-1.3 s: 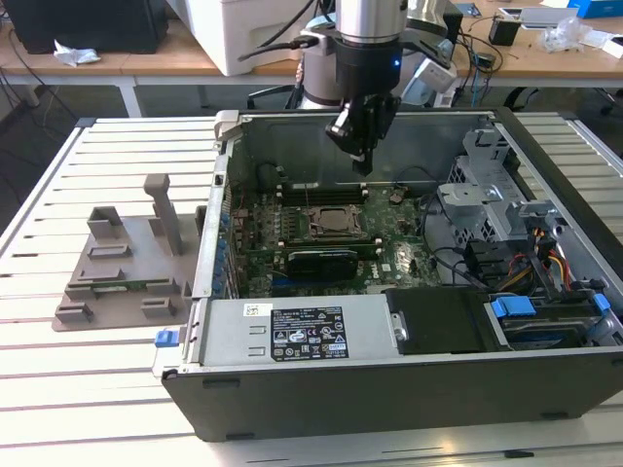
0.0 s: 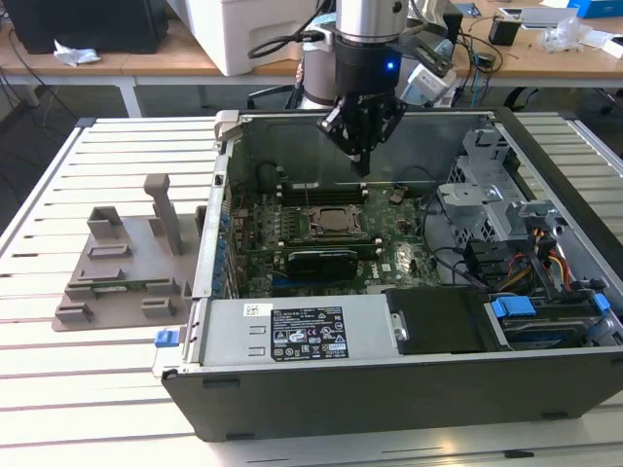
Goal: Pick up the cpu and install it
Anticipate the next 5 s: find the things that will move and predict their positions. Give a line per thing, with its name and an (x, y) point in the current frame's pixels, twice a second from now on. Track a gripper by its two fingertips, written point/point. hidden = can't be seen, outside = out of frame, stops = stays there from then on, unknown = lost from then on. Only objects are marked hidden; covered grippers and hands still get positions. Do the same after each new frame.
gripper: (359, 174)/(359, 174) (358, 175)/(358, 175) (357, 173)/(356, 173) (355, 166)/(355, 166) (355, 166)/(355, 166) (356, 167)/(355, 167) (356, 167)/(356, 167) (322, 174)/(322, 174) (296, 175)/(295, 175) stops

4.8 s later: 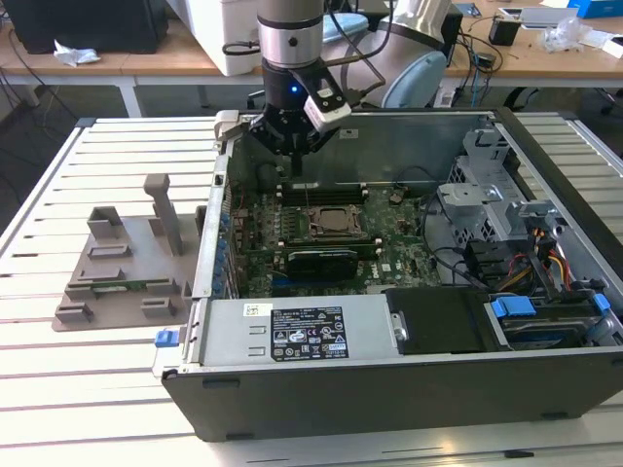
metal CPU socket lever: (307, 196) (317, 196) (326, 198) (328, 198) (328, 198) (328, 198) (329, 199) (330, 201) (330, 204) stops
gripper: (297, 173)/(297, 173) (305, 174)/(305, 174) (313, 179)/(312, 179) (317, 184)/(316, 184) (319, 190)/(319, 190) (322, 193)/(322, 193) (326, 195)/(325, 195) (331, 196)/(331, 196) (336, 198)/(336, 198) (342, 200)/(341, 200) (342, 203)/(342, 203)

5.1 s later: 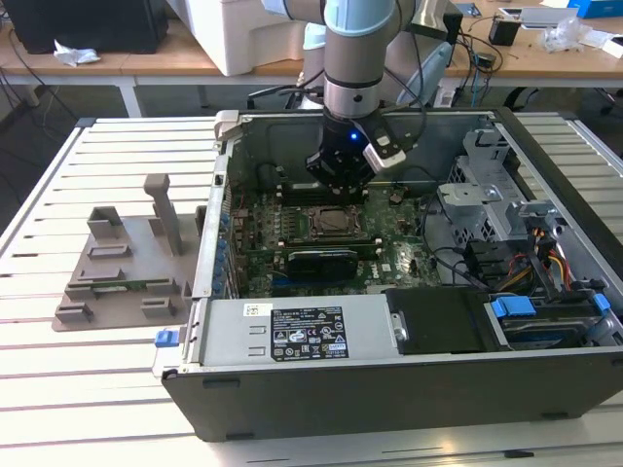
gripper: (342, 203)/(342, 203) (342, 204)/(341, 204) (342, 201)/(342, 201) (343, 200)/(343, 200) (344, 208)/(344, 208) (346, 215)/(345, 215) (346, 213)/(346, 213) (348, 200)/(348, 200) (349, 190)/(349, 190) (350, 183)/(350, 183) (351, 173)/(351, 173)

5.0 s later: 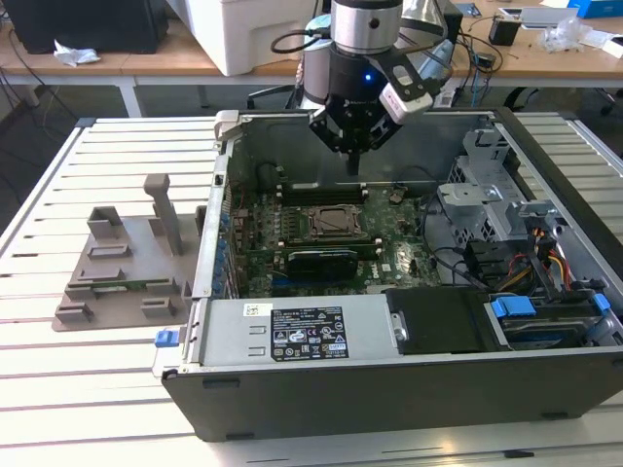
gripper: (351, 173)/(351, 173) (351, 172)/(351, 172) (351, 172)/(351, 172) (348, 178)/(347, 178) (346, 169)/(346, 169) (345, 163)/(345, 163) (345, 166)/(344, 166) (344, 175)/(344, 175) (345, 187)/(345, 187) (347, 199)/(346, 199) (344, 213)/(344, 213)

